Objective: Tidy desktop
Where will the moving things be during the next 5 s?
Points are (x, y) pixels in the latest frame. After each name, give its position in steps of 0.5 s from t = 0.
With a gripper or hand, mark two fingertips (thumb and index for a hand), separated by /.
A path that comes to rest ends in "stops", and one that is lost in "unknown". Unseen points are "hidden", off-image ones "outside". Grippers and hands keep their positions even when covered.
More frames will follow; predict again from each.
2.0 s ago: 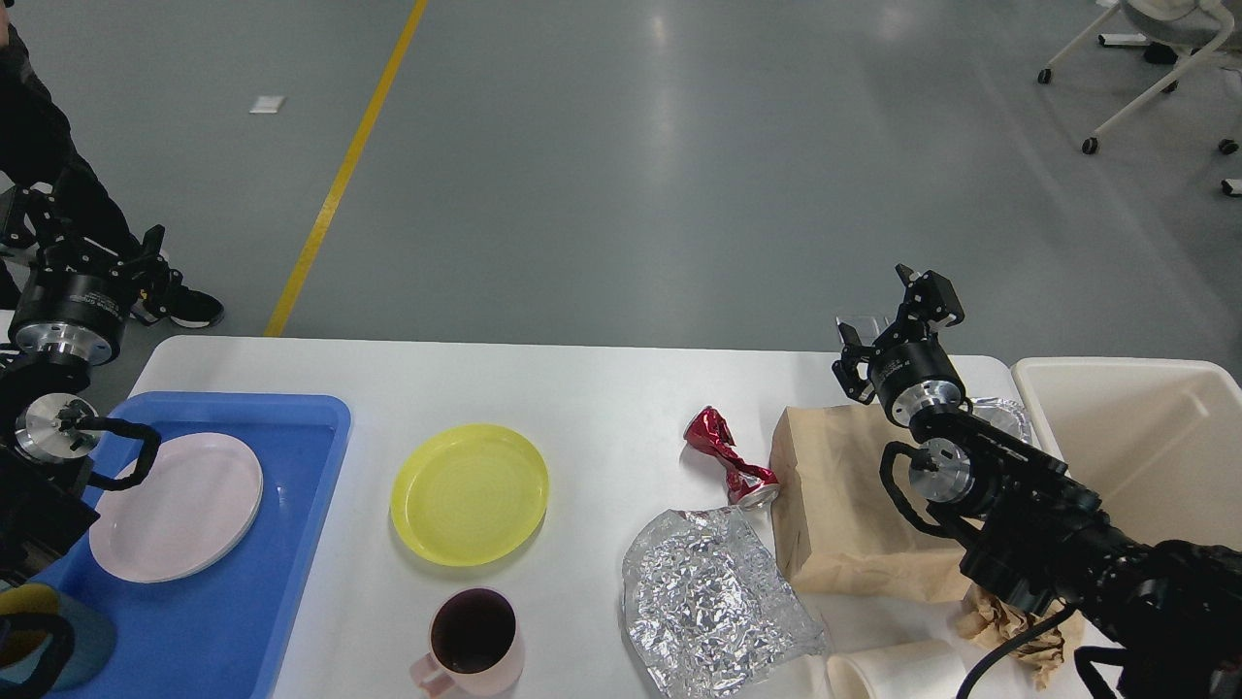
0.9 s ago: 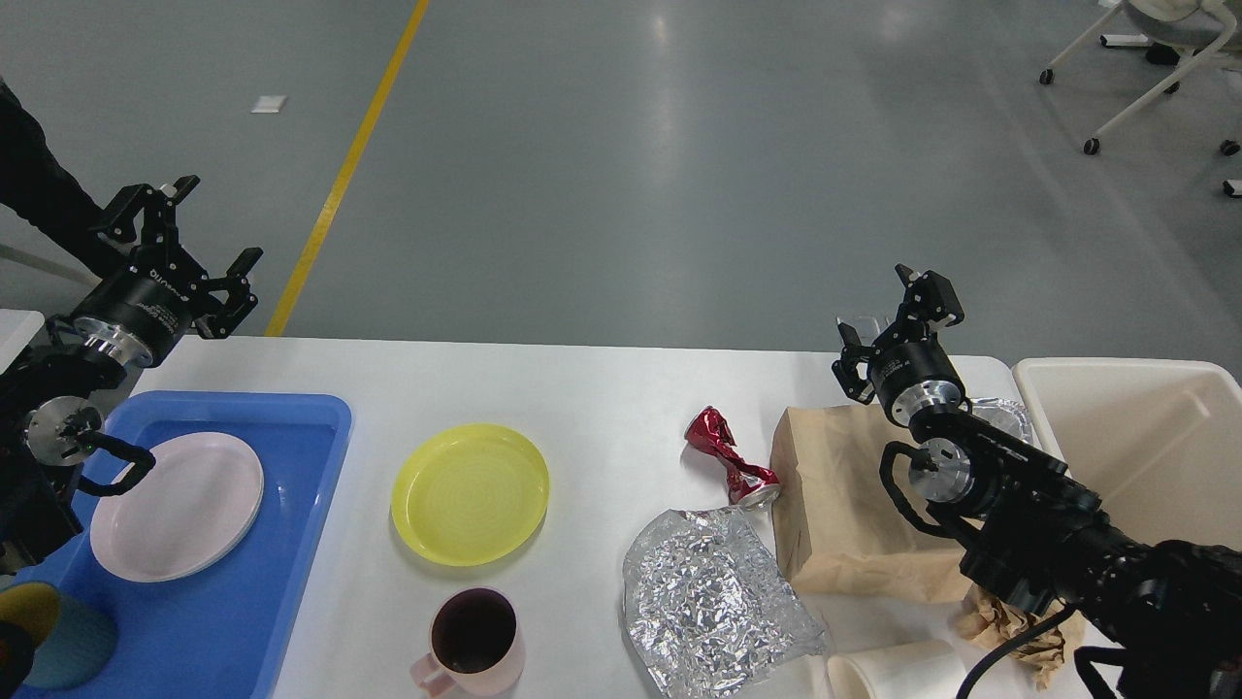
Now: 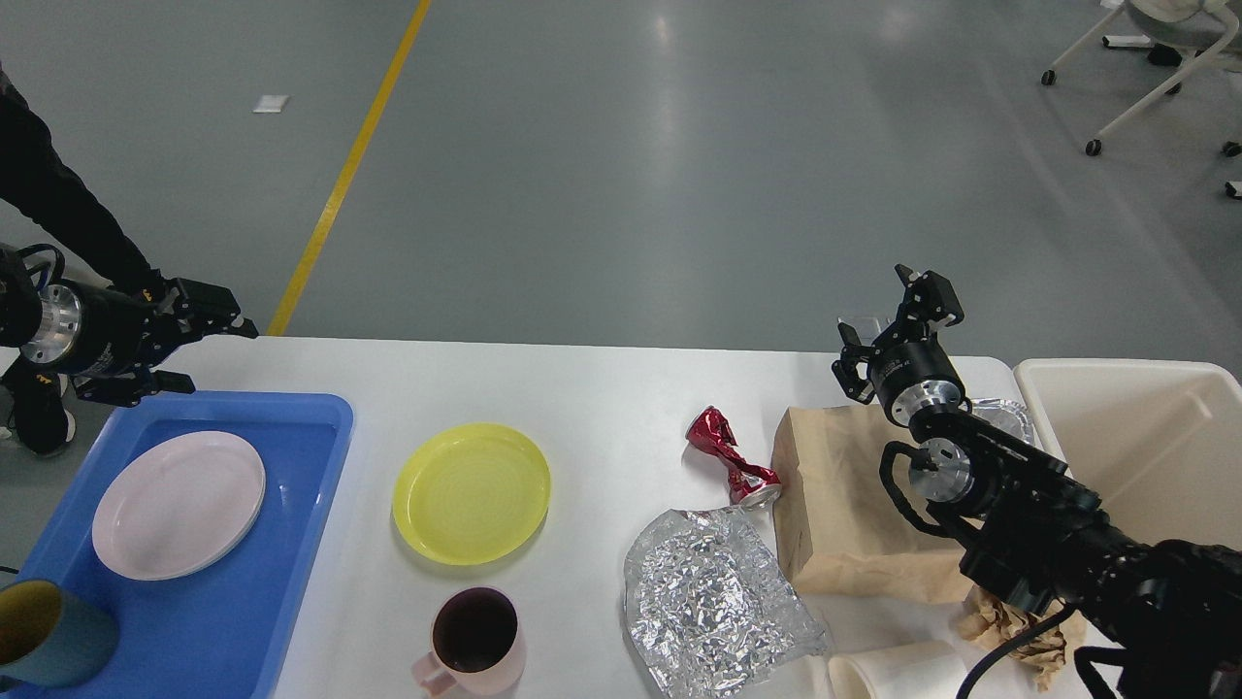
pink mug: (472, 643) (472, 643) (472, 643) (472, 643) (472, 643) (472, 643) (469, 640) (468, 635) (465, 587) (462, 475) (274, 491)
robot's left gripper: (247, 330)/(188, 378) (241, 344)/(155, 356) (274, 384)/(187, 381) (351, 391)/(268, 373) (440, 508)/(367, 475) (444, 593)/(373, 562) (439, 623)/(397, 604) (431, 609)/(411, 601) (437, 603)/(437, 603) (427, 461)/(427, 461) (212, 475)/(212, 475)

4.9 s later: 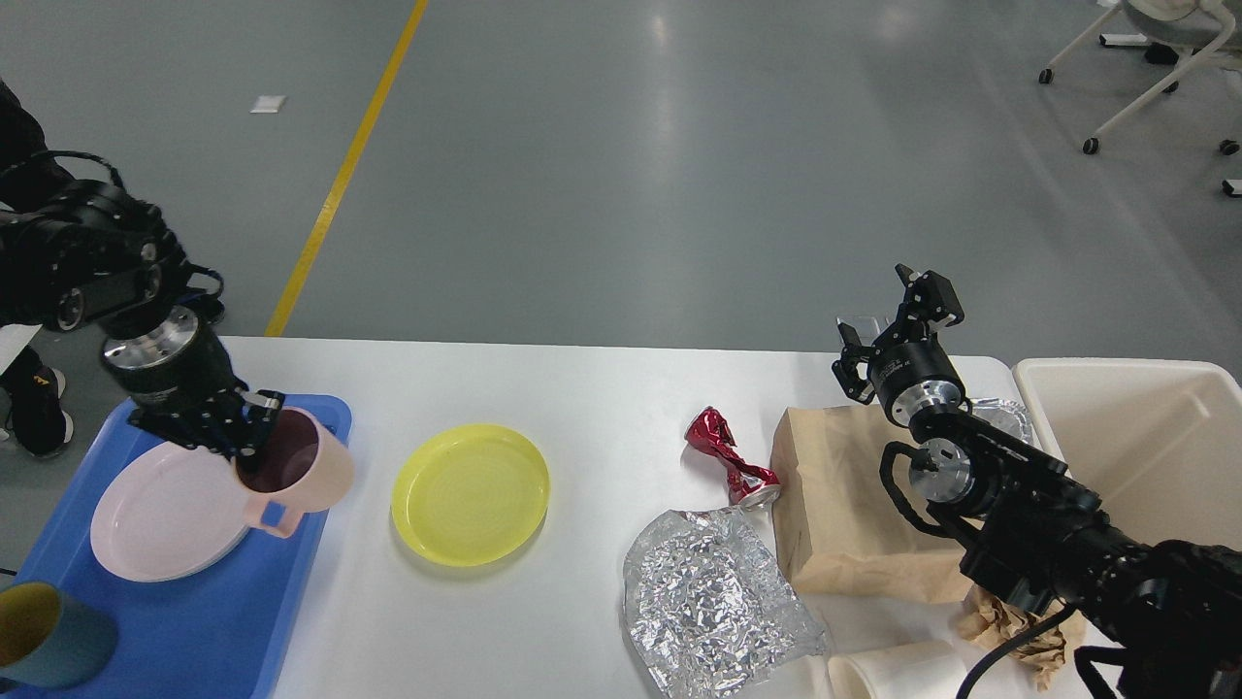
pink mug: (293, 468) (199, 579) (182, 608) (179, 620) stops
yellow plate: (470, 495) (470, 495) (470, 495) (470, 495) (470, 495) (470, 495) (470, 495) (470, 495) (470, 495) (470, 495) (468, 539)
robot's left gripper: (262, 456)/(262, 456) (132, 573)/(132, 573) (136, 615)/(126, 616) (155, 611)/(94, 621) (157, 498)/(61, 507) (211, 277)/(107, 266) (372, 434)/(293, 425) (404, 470)/(333, 462) (407, 477)/(335, 474) (421, 509)/(375, 509) (393, 544)/(393, 544)

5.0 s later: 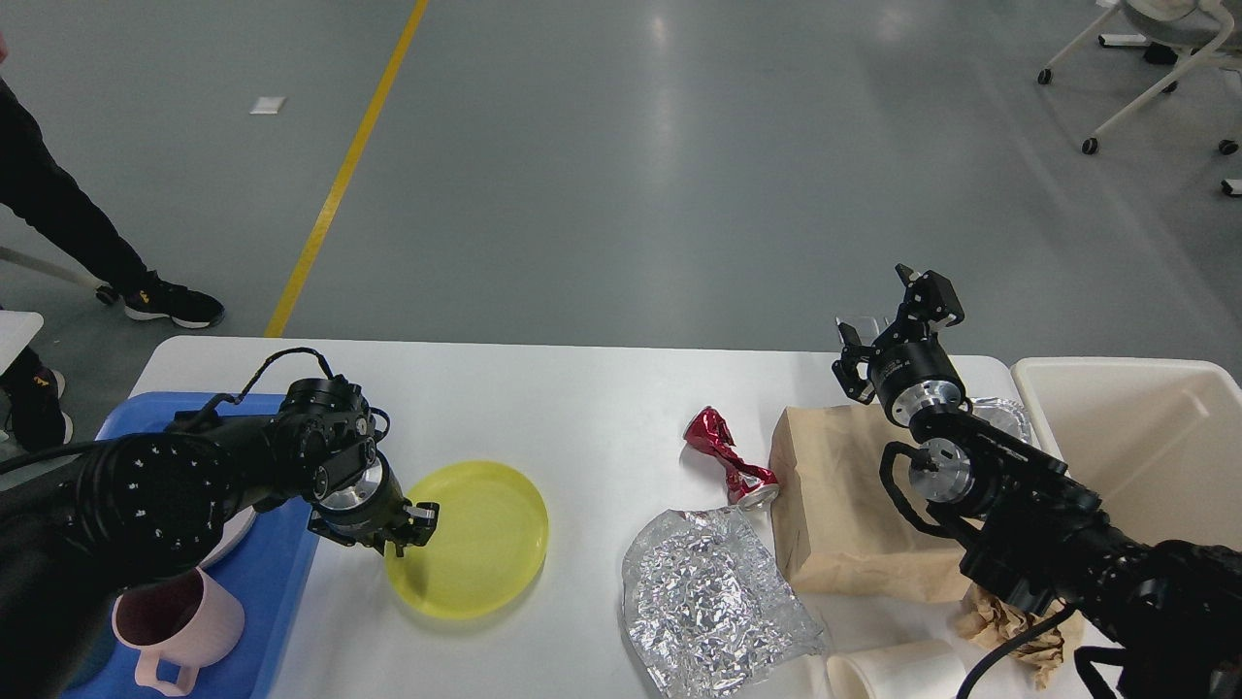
yellow plate: (468, 540) (464, 542) (444, 345) (384, 213) (229, 336) (149, 421) (150, 474) (177, 503) stops
robot's left gripper: (393, 545)/(393, 545) (386, 531)/(386, 531) (368, 385)/(368, 385) (284, 162)/(284, 162) (127, 373)/(127, 373) (40, 461)/(40, 461) (55, 493)/(46, 497) (94, 481)/(16, 514) (153, 406)/(88, 462) (160, 344)/(141, 414) (166, 284)/(157, 356)

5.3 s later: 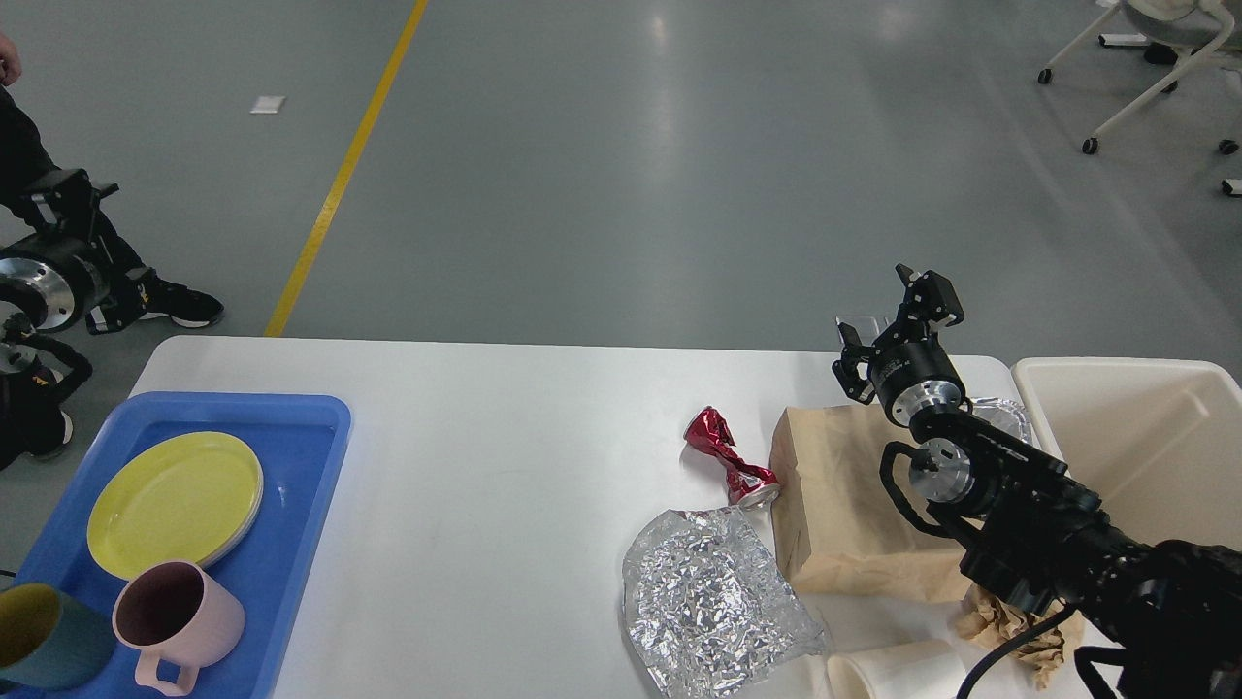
robot's left gripper: (101, 191)/(135, 268) (113, 176)/(172, 245) (192, 203)/(255, 261) (288, 268)/(341, 323) (257, 264)/(322, 311) (220, 253)/(295, 293) stops
robot's right gripper: (894, 264)/(843, 318) (894, 264)/(843, 318) (894, 264)/(843, 318) (894, 264)/(843, 318) (894, 264)/(843, 318) (894, 264)/(843, 318) (894, 264)/(843, 318) (894, 264)/(843, 318) (895, 263)/(844, 317) (968, 217)/(912, 273) (1017, 224)/(958, 279)

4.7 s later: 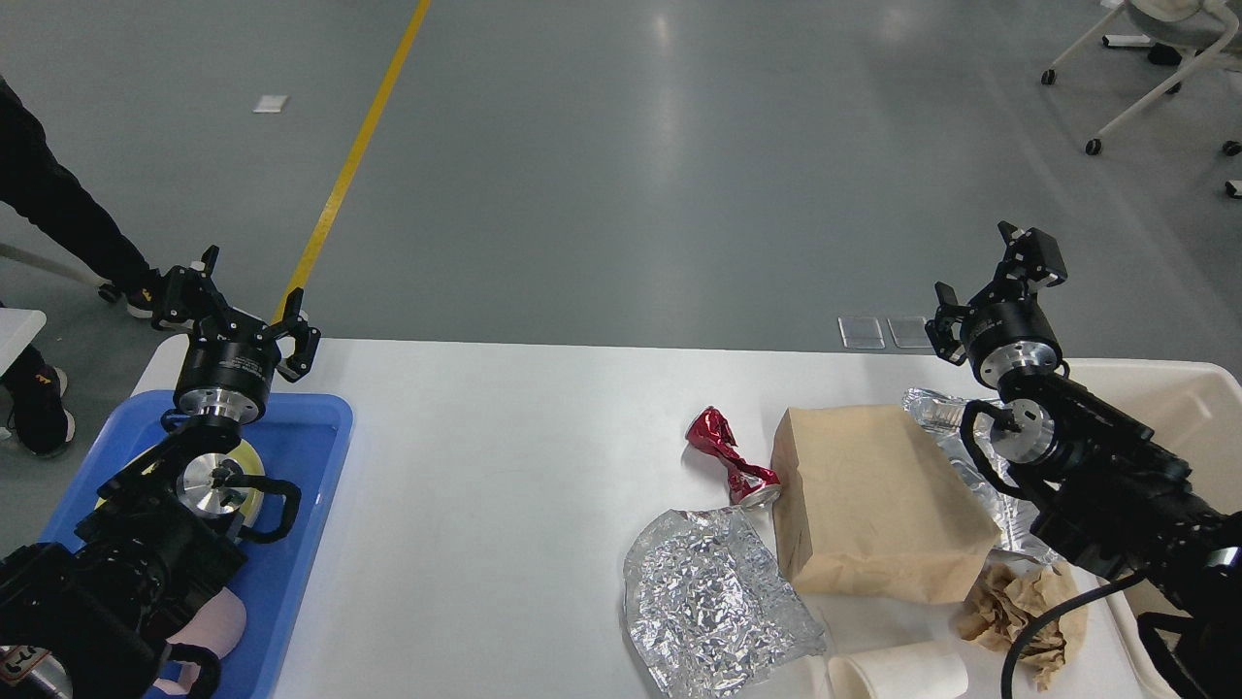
brown paper bag: (877, 503) (877, 503) (877, 503) (877, 503) (877, 503) (877, 503) (877, 503) (876, 506) (857, 464) (839, 396) (913, 200)
robot's right gripper: (998, 222)/(940, 277) (1016, 207)/(956, 263) (1020, 137)/(956, 198) (800, 269)/(853, 303) (740, 329)/(809, 359) (727, 295)/(814, 286) (760, 453)/(836, 439) (785, 485)/(824, 479) (815, 471)/(815, 471) (822, 358)/(822, 358) (932, 118)/(932, 118)

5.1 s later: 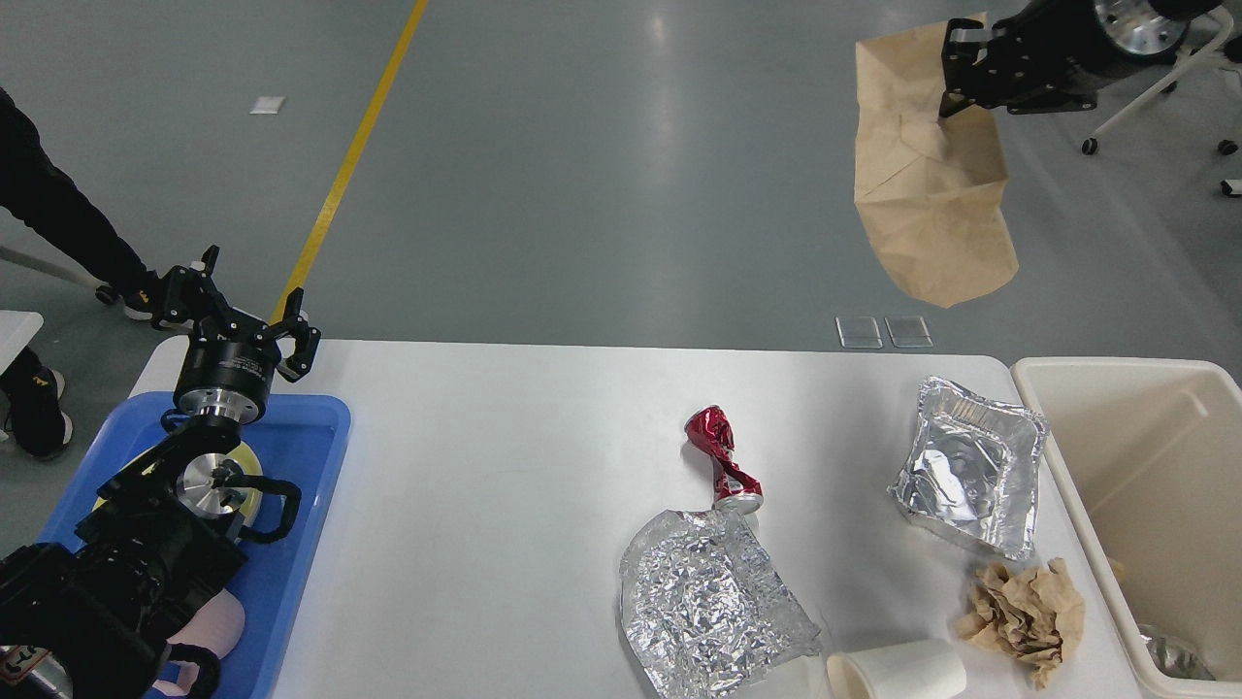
brown paper bag: (931, 167) (1176, 310) (1147, 532) (1158, 530) stops
aluminium foil tray: (972, 468) (972, 468) (972, 468) (972, 468) (972, 468) (972, 468) (972, 468) (972, 468) (952, 391) (970, 244) (1032, 124)
human hand: outside outside outside outside outside outside outside (157, 47)/(169, 58) (125, 113)/(139, 122) (107, 182)/(122, 190) (155, 210)/(171, 217)
robot's right gripper: (959, 101)/(959, 101) (1206, 248)/(1209, 249) (1202, 367)/outside (1047, 244)/(1127, 280) (958, 189)/(1053, 218) (1030, 404)/(1114, 435) (1000, 470)/(1076, 503) (1020, 507)/(1020, 507) (992, 445)/(992, 445) (1015, 292)/(1015, 292) (1141, 202)/(1141, 202)

